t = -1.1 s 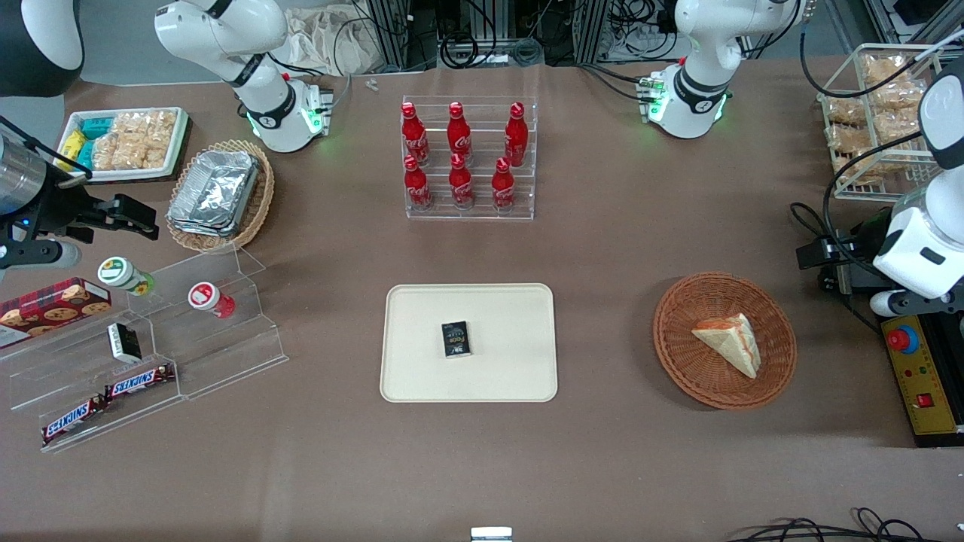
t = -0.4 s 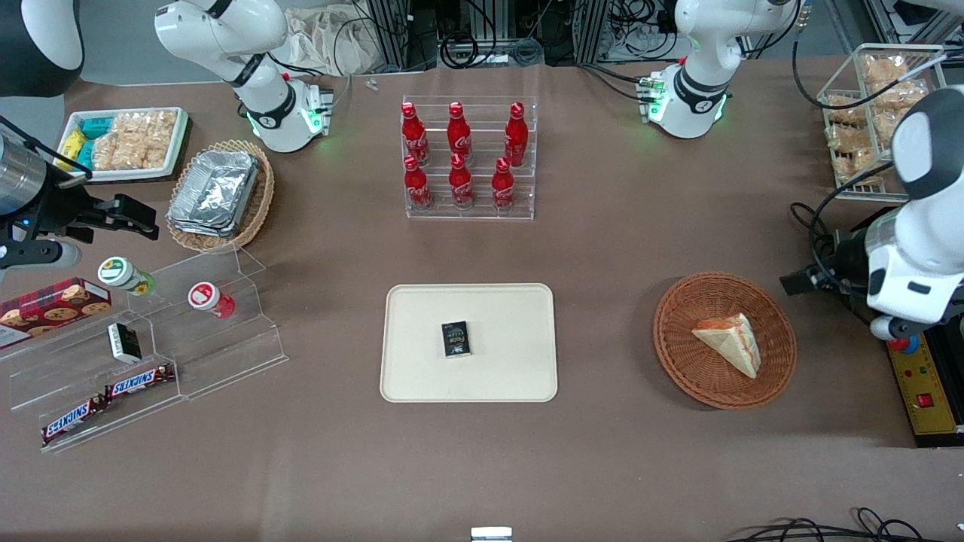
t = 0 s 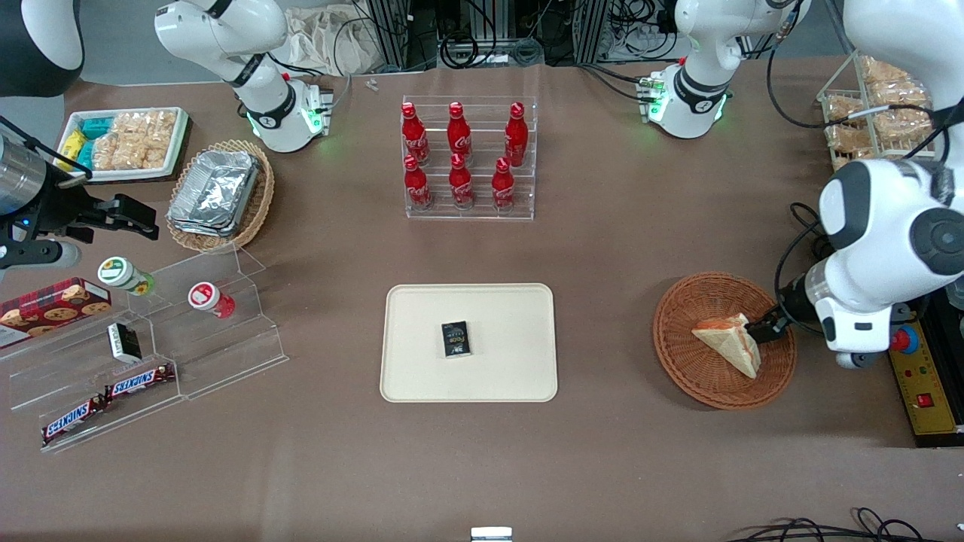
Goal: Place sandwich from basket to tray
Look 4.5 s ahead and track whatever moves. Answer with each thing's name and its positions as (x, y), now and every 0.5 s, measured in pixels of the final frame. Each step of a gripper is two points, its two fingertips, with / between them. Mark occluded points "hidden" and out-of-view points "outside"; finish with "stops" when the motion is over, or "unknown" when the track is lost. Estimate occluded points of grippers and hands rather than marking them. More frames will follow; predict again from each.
triangular sandwich: (731, 342) (731, 342) (731, 342) (731, 341) (747, 334) (749, 326) (694, 316) hidden hidden hidden
gripper: (759, 336)/(789, 302) (742, 345)/(765, 310) (741, 346)/(761, 312) (734, 353)/(752, 321) (742, 353)/(749, 341) (771, 327)/(778, 320) (656, 316)/(666, 313) (551, 347)/(560, 347) (531, 344)/(542, 343) (529, 351)/(572, 347)

